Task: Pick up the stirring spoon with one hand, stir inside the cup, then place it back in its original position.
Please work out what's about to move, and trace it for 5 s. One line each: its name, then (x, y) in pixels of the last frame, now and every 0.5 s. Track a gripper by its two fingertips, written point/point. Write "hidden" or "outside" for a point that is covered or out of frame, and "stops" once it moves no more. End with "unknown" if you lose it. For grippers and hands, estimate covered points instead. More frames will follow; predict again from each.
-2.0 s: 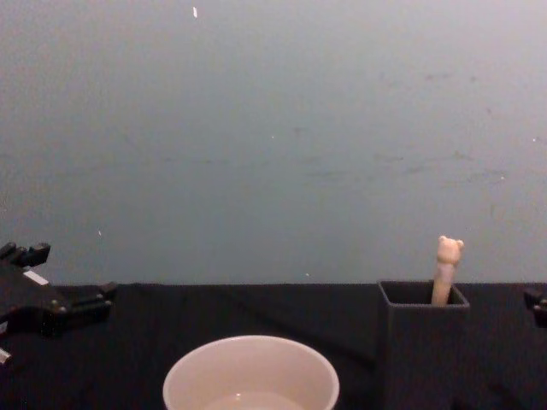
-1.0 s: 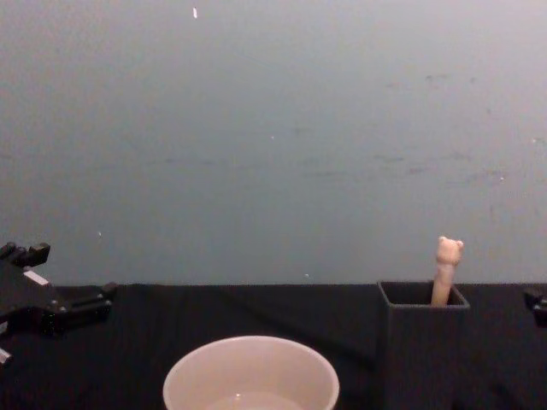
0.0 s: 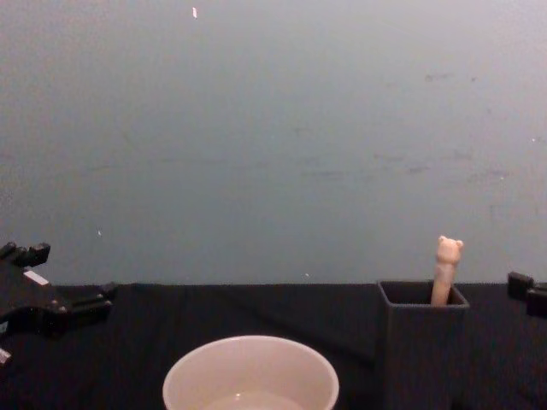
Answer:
spoon with pink bear handle: (434, 325) (434, 325) (434, 325) (434, 325) (434, 325) (434, 325) (439, 324) (440, 324) (442, 303) (437, 241) (395, 214)
robot's right gripper: (517, 284)/outside (455, 278)/(508, 248) (422, 271)/(474, 247) (420, 269)/(472, 248) (419, 269)/(471, 248) (426, 266)/(463, 251) (440, 262)/(454, 256) (442, 261)/(453, 257) (443, 247)/(455, 242) (453, 172)/(465, 169) (419, 100)/(431, 99)

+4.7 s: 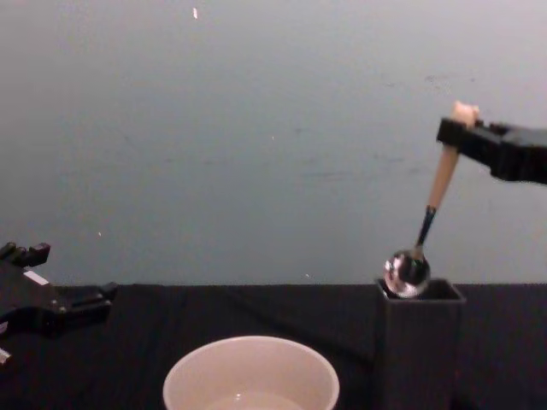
spoon with pink bear handle: (432, 206) (369, 220) (312, 247) (283, 314) (251, 351) (239, 351) (253, 335) (282, 331) (255, 350) (237, 360) (248, 338)
robot's right gripper: (447, 129)/(459, 127) (395, 96)/(407, 95) (314, 167)/(327, 163) (280, 235)/(292, 227) (238, 279)/(251, 269) (218, 286)/(231, 277) (242, 260)/(254, 253) (286, 258)/(298, 251) (267, 291)/(279, 282) (217, 284)/(230, 275) (226, 271)/(239, 263)

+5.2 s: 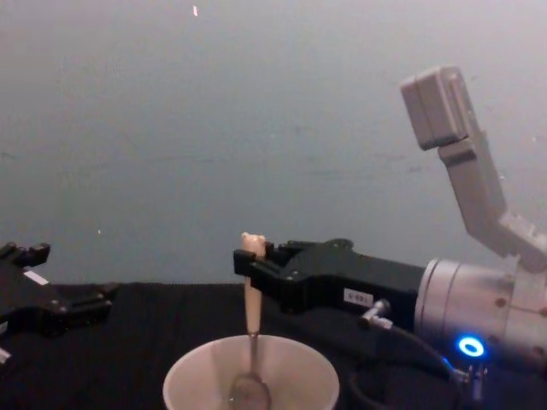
spoon with pink bear handle: (253, 329) (295, 329) (278, 360) (232, 365) (258, 335) (289, 330) (284, 355) (242, 357) (246, 338) (273, 334) (287, 316)
robot's right gripper: (243, 261)/(255, 253) (287, 258)/(299, 251) (269, 285)/(282, 276) (220, 291)/(233, 282) (236, 266)/(249, 259) (285, 259)/(297, 251) (280, 282)/(292, 273) (226, 285)/(240, 276) (238, 265)/(251, 257) (275, 261)/(288, 254) (267, 250)/(280, 243)

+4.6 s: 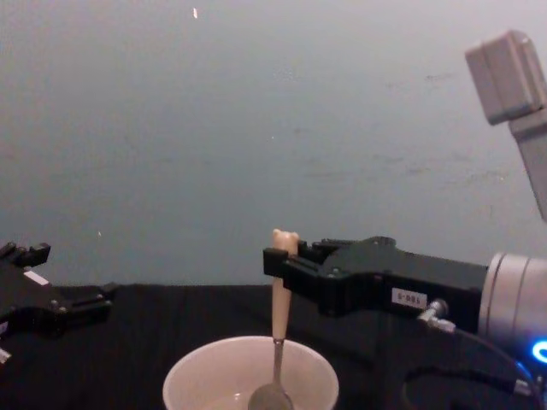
spoon with pink bear handle: (279, 333) (290, 311) (301, 290) (338, 232) (393, 164) (438, 163) (446, 208) (435, 261) (426, 307) (424, 323) (426, 327)
robot's right gripper: (273, 260)/(286, 253) (269, 247)/(282, 241) (298, 222)/(310, 219) (342, 153)/(354, 154) (415, 84)/(427, 87) (467, 86)/(479, 88) (466, 131)/(478, 133) (450, 190)/(462, 190) (436, 243)/(448, 243) (434, 263)/(446, 263) (434, 266)/(446, 265)

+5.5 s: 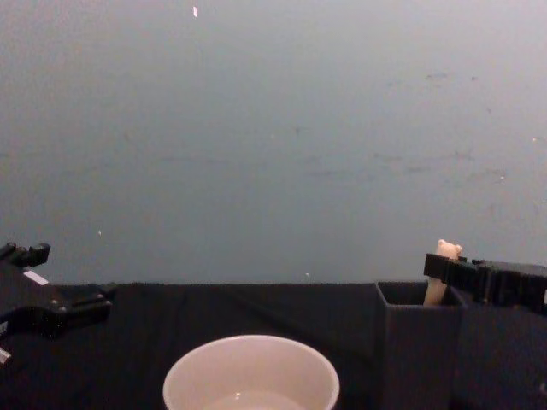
robot's right gripper: (435, 266)/(447, 265) (434, 262)/(446, 261) (435, 261)/(447, 260) (429, 260)/(449, 259) (416, 261)/(460, 259) (412, 261)/(466, 259) (456, 190)/(524, 182) (504, 260)/outside (505, 312)/outside (504, 307)/outside (504, 305)/outside

